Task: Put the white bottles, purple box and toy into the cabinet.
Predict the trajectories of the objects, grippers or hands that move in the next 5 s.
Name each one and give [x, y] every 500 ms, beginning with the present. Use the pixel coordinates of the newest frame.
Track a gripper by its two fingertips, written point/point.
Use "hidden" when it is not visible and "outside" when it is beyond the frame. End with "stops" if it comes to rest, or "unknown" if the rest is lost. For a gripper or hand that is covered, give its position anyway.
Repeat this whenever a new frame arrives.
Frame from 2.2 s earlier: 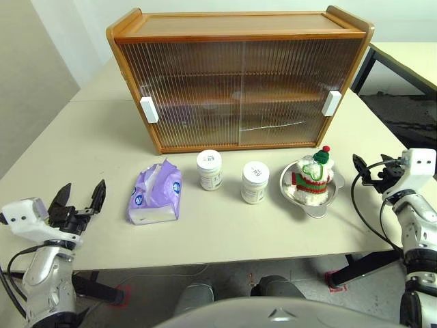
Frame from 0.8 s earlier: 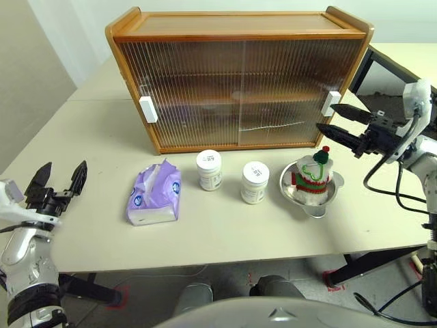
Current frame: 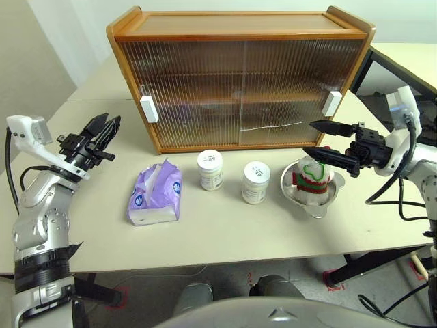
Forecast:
ribbed glass sliding door: [192, 94] [193, 93] [193, 93] [195, 92] [200, 92] [226, 92] [249, 91] [266, 90] [283, 90] [284, 88] [287, 88]
left gripper: [108, 113]/[120, 116] [134, 107]/[137, 108] [138, 107]/[141, 108] [138, 108]/[141, 109] [147, 107]/[150, 108] [172, 101]/[175, 102] [193, 100]/[196, 102] [210, 99]/[213, 101] [226, 99]/[229, 101] [219, 93]/[222, 96] [189, 117]/[199, 124]
right gripper: [302, 148]/[309, 124] [301, 141]/[308, 117] [300, 135]/[307, 112] [300, 133]/[307, 110] [302, 130]/[310, 107] [303, 129]/[312, 105] [303, 130]/[312, 106] [306, 129]/[316, 105] [308, 128]/[318, 105] [309, 128]/[319, 105] [304, 128]/[313, 104]

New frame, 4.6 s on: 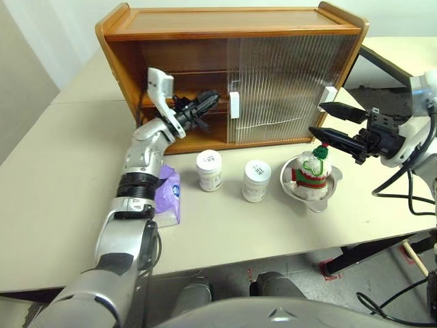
ribbed glass sliding door: [283, 88] [288, 88] [293, 89] [293, 89] [292, 89] [292, 89] [292, 89] [290, 89] [285, 87] [290, 85] [292, 85]
purple tissue pack: [154, 199] [157, 198] [160, 197] [159, 196] [159, 196] [162, 195] [163, 172] [163, 116] [171, 81] [186, 68] [188, 76]
left gripper: [216, 91]/[220, 94] [182, 124]/[194, 132] [147, 157]/[169, 169] [134, 186]/[159, 201] [138, 196]/[160, 208] [145, 195]/[159, 202] [147, 174]/[151, 177] [143, 119]/[147, 121] [154, 80]/[159, 82] [170, 67]/[174, 69] [168, 66]/[178, 68]
right gripper: [309, 128]/[319, 105] [303, 127]/[311, 104] [297, 127]/[304, 104] [295, 128]/[300, 104] [294, 127]/[300, 104] [294, 125]/[300, 102] [293, 123]/[299, 100] [290, 124]/[296, 100] stops

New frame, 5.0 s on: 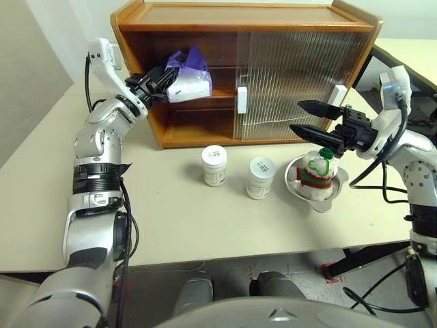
ribbed glass sliding door: [292, 85] [287, 85] [287, 85] [288, 85] [287, 85] [287, 85] [286, 85] [284, 84] [283, 84] [279, 84] [277, 84]
purple tissue pack: [188, 76] [186, 78] [187, 78] [188, 77] [186, 73] [184, 69] [182, 67] [180, 68] [179, 68] [175, 69] [172, 69]
white bottle: [214, 166] [212, 167] [212, 167] [213, 165] [213, 165] [212, 165] [211, 165] [210, 166] [210, 166] [206, 166] [205, 167]
white bottle: [261, 178] [258, 178] [258, 178] [259, 177] [259, 177] [258, 177] [258, 177] [256, 177] [255, 176] [252, 176] [251, 176]
left gripper: [168, 66]/[178, 68] [169, 54]/[193, 58] [167, 52]/[190, 59] [178, 79]/[187, 83] [179, 81]/[186, 83] [180, 82]/[185, 84] [182, 86]/[187, 89] [176, 100]/[189, 112] [172, 122]/[192, 141] [179, 152]/[195, 174] [187, 158]/[203, 180]

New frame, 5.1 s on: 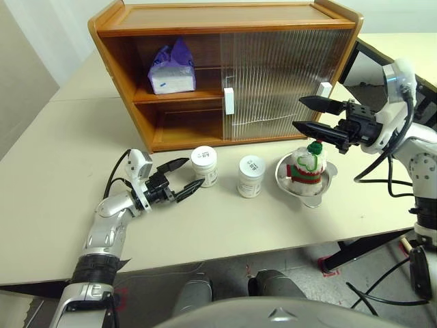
white bottle: [205, 167] [204, 167] [203, 167] [202, 165] [197, 147] [190, 125] [192, 123] [194, 121] [193, 121] [196, 121] [197, 121]
left gripper: [189, 159]/[205, 180] [193, 159]/[208, 180] [196, 158]/[212, 179] [195, 160]/[211, 176] [191, 143]/[208, 154] [184, 124]/[203, 130] [183, 123]/[204, 127] [183, 121]/[205, 125] [180, 125]/[206, 128] [171, 131]/[191, 131] [175, 127]/[182, 127]

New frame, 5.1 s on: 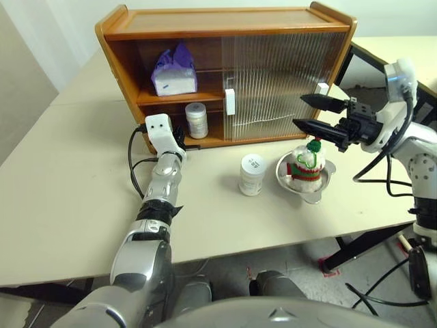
ribbed glass sliding door: [276, 85] [276, 85] [274, 85] [274, 85] [274, 85] [274, 85] [272, 85] [269, 85] stops
purple tissue pack: [174, 72] [174, 72] [172, 72] [172, 73] [172, 73] [173, 73] [169, 73] [167, 74] stops
white bottle: [197, 121] [197, 121] [208, 120] [212, 119] [214, 118] [217, 118] [214, 119] stops
white bottle: [252, 175] [252, 175] [251, 175] [251, 175] [251, 175] [251, 176] [249, 176] [248, 176] [247, 176] [247, 172] [222, 135]
left gripper: [177, 126]/[180, 126] [180, 123]/[183, 123] [195, 122]/[198, 122] [199, 131]/[205, 136] [201, 144]/[212, 156] [204, 156]/[218, 175] [229, 167]/[236, 195] [237, 167]/[247, 193] [241, 166]/[250, 192] [242, 167]/[249, 185] [215, 137]/[229, 148]

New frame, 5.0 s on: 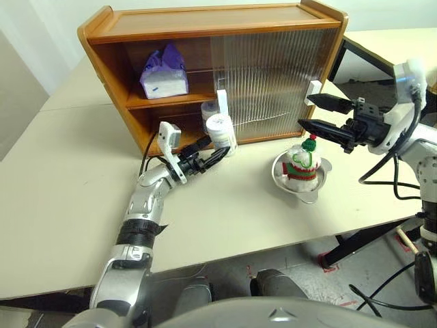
purple tissue pack: [165, 74] [169, 73] [171, 72] [169, 73] [167, 73] [163, 74] [163, 74] [173, 73] [173, 75] [168, 76] [167, 76]
white bottle: [222, 135] [201, 134] [182, 129] [182, 125] [183, 121] [182, 122] [181, 122] [189, 120] [188, 122] [184, 122] [184, 122]
left gripper: [215, 137]/[229, 148] [193, 137]/[210, 144] [174, 132]/[193, 136] [173, 127]/[193, 130] [172, 122]/[193, 125] [170, 123]/[197, 127] [163, 129]/[188, 131] [223, 134]/[227, 137] [249, 108]/[253, 110] [239, 99]/[242, 100] [228, 100]/[231, 101]

